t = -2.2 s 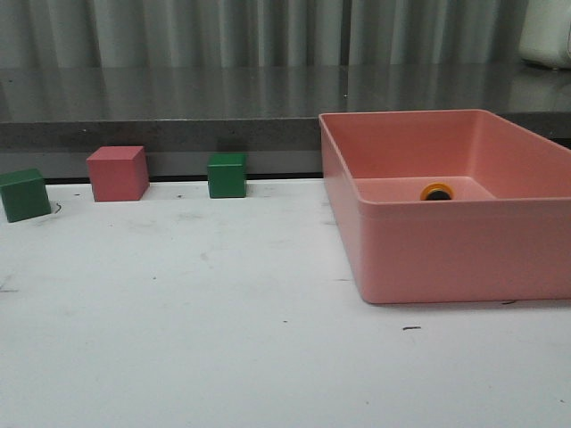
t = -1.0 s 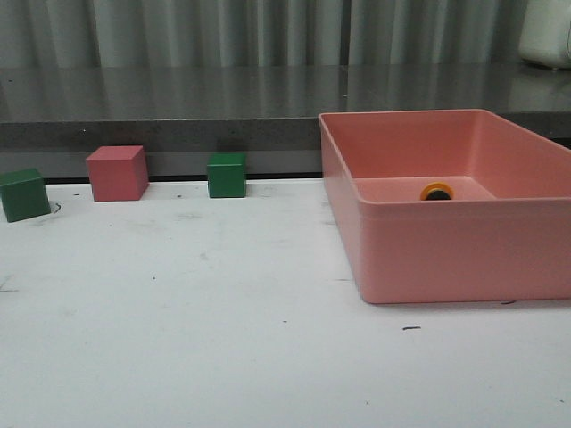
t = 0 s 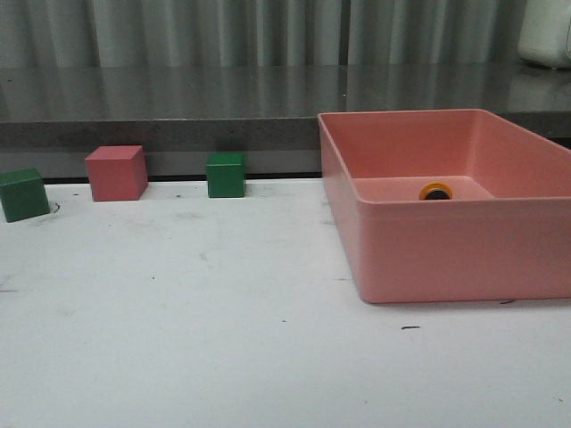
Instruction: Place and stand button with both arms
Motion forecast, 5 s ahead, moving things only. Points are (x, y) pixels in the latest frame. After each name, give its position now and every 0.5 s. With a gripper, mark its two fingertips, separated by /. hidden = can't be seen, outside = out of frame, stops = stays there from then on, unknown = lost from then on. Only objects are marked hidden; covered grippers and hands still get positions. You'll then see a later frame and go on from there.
yellow-capped push button: (442, 210) (442, 210) (442, 210) (442, 210) (442, 210) (442, 210) (442, 210) (442, 196) (430, 95) (278, 85) (217, 166)
robot's right gripper: outside outside outside (545, 59)/outside (443, 121)/(498, 130) (422, 184)/(473, 188) (412, 221)/(460, 226) (419, 209)/(453, 213) (413, 120)/(448, 124) (253, 91)/(291, 95) (134, 173)/(178, 176)

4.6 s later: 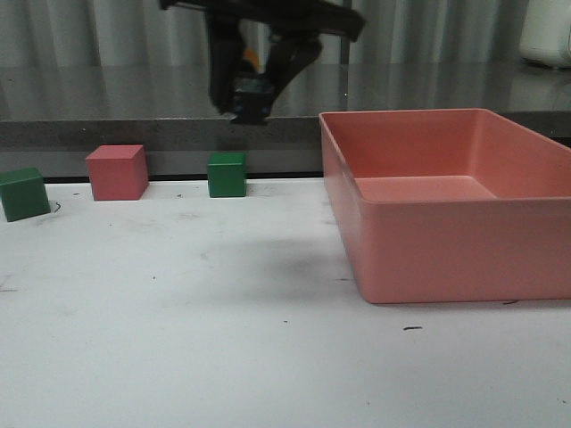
yellow-capped push button: (249, 87) (210, 181) (191, 244) (198, 258) stops
robot's left gripper: outside outside outside outside outside outside outside outside outside outside (82, 120)/(157, 104)
robot's right gripper: (219, 104)/(260, 108) (135, 191)/(179, 192) (173, 273)/(212, 272) (162, 244)/(219, 244) (187, 110)/(187, 110) (328, 10)/(328, 10) outside outside outside stops

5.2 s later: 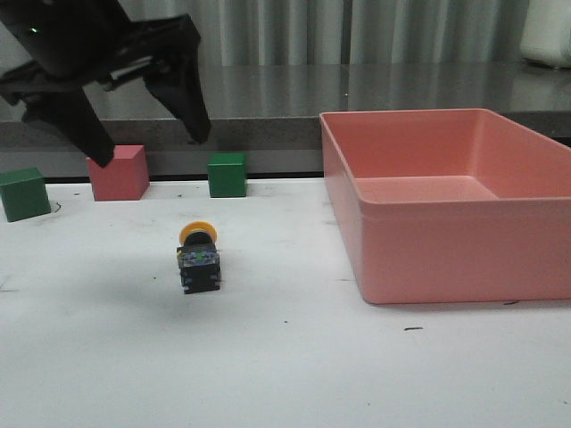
yellow-capped push button: (198, 258) (200, 258) (201, 258) (183, 249) (153, 169) (135, 146) (127, 167) (140, 205) (142, 218) (138, 221) (138, 221)
robot's left gripper: (122, 165)/(194, 147) (162, 245)/(230, 229) (188, 261)/(223, 254) (178, 256)/(205, 254) (154, 152)/(181, 150) (134, 120)/(158, 120) (125, 164)/(147, 166) (136, 206)/(158, 209) (142, 214)/(166, 217) (117, 163)/(161, 171) (23, 46)/(51, 46)

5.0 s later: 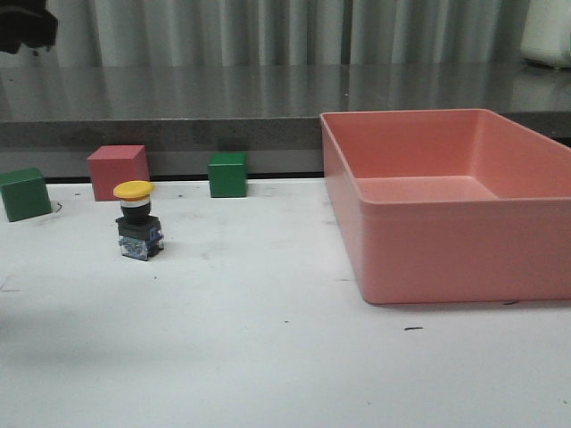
robot's left gripper: (25, 47)/(55, 47) outside outside outside outside outside stops

